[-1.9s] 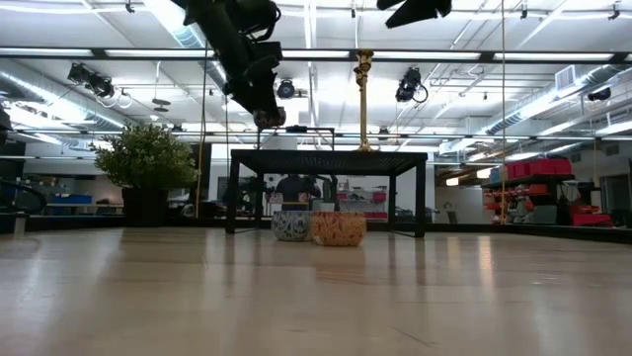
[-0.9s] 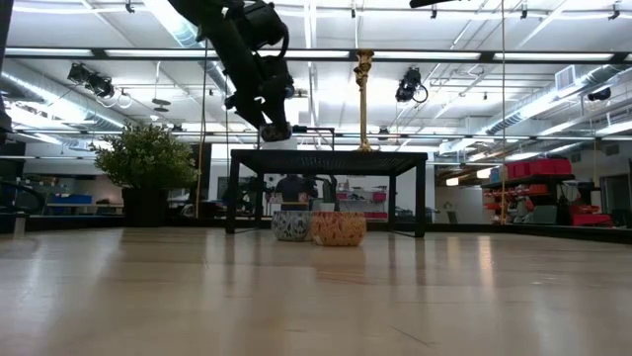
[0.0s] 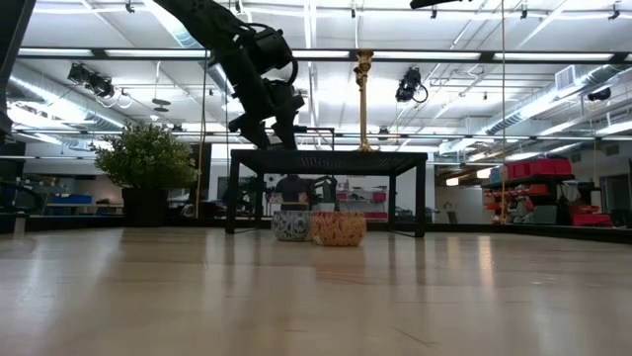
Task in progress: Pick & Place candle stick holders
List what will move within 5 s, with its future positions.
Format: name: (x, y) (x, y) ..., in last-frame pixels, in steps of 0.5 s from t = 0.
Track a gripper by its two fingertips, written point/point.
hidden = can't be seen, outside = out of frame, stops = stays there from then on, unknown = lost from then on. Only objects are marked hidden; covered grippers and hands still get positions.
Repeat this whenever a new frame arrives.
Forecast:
robot's left gripper: (274, 155)/(293, 151) (276, 155)/(296, 150) (276, 155)/(296, 150) (287, 119)/(307, 113) (300, 115)/(316, 105) (292, 125)/(302, 119) (290, 125)/(295, 118) (279, 131)/(281, 129) (279, 131)/(279, 131) (280, 130)/(280, 130) (277, 146)/(277, 146)

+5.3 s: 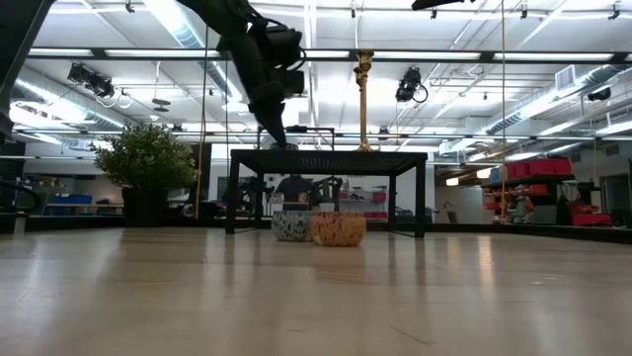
robot's left gripper: (283, 145)/(283, 145) (283, 145)/(283, 145) (284, 144)/(284, 144) (295, 124)/(295, 124) (310, 96)/(310, 96) (307, 92)/(307, 91) (301, 112)/(296, 108) (307, 120)/(289, 110) (306, 156)/(283, 150) (294, 168)/(274, 159) (280, 139)/(266, 127)

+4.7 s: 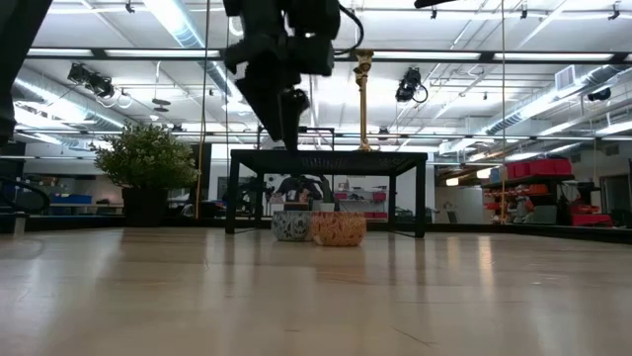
gray speckled candle holder: (293, 225) (293, 225) (293, 225) (293, 225) (293, 225) (292, 225) (291, 225) (295, 219) (316, 184) (335, 139) (324, 128)
robot's left gripper: (292, 149)/(274, 139) (284, 144)/(272, 137) (288, 174)/(274, 175) (302, 189)/(277, 195) (304, 210)/(276, 216) (304, 222)/(283, 230) (302, 224)/(284, 230) (301, 223)/(284, 228) (321, 186)/(308, 187) (340, 141)/(333, 137) (328, 123)/(325, 122)

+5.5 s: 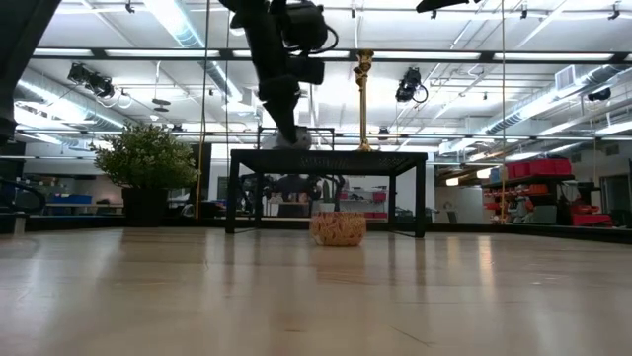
gray speckled candle holder: (293, 140) (285, 143) (276, 147) (271, 148) stops
robot's left gripper: (293, 140)/(291, 142) (271, 148)/(274, 150) (269, 149)/(273, 150) (264, 150)/(271, 151) (266, 151)/(274, 151) (265, 134)/(273, 132) (292, 112)/(290, 98) (326, 102)/(313, 86) (350, 136)/(328, 122) (355, 184)/(334, 178) (353, 203)/(332, 204)

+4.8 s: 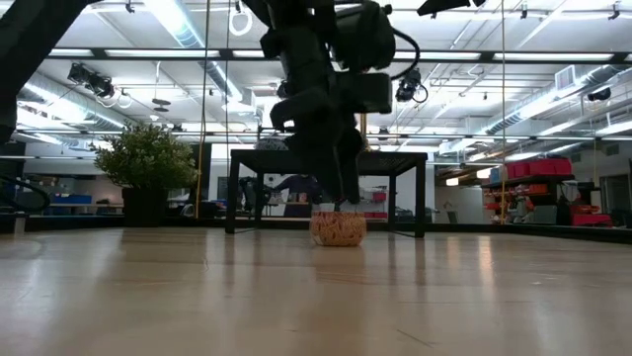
orange speckled candle holder: (338, 228) (338, 228) (338, 228) (337, 206) (335, 179) (334, 151) (320, 121) (291, 104) (272, 117) (265, 129) (267, 134)
robot's left gripper: (356, 198)/(336, 197) (353, 218)/(330, 220) (346, 233)/(322, 239) (343, 234)/(322, 237) (340, 205)/(321, 203) (341, 157)/(334, 148) (324, 143)/(318, 132) (292, 112)/(289, 99) (252, 133)/(265, 129) (254, 139)/(273, 137) (257, 148)/(277, 146)

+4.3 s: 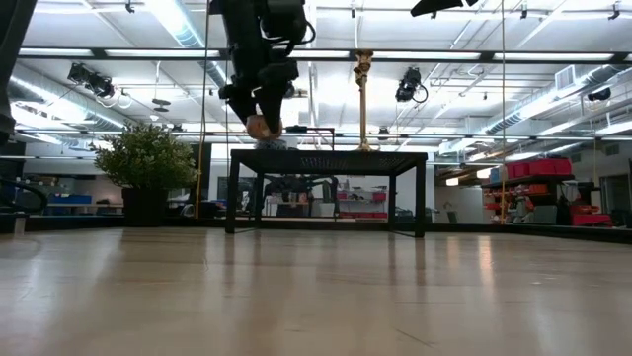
orange speckled candle holder: (265, 128) (266, 132) (267, 136) (269, 140) stops
robot's left gripper: (256, 134)/(273, 131) (257, 147)/(276, 144) (256, 150)/(278, 146) (259, 150)/(280, 145) (258, 150)/(283, 143) (258, 115)/(281, 111) (248, 115)/(271, 112) (244, 117)/(258, 116) (250, 117)/(253, 117) (253, 121)/(253, 121) (258, 148)/(258, 148)

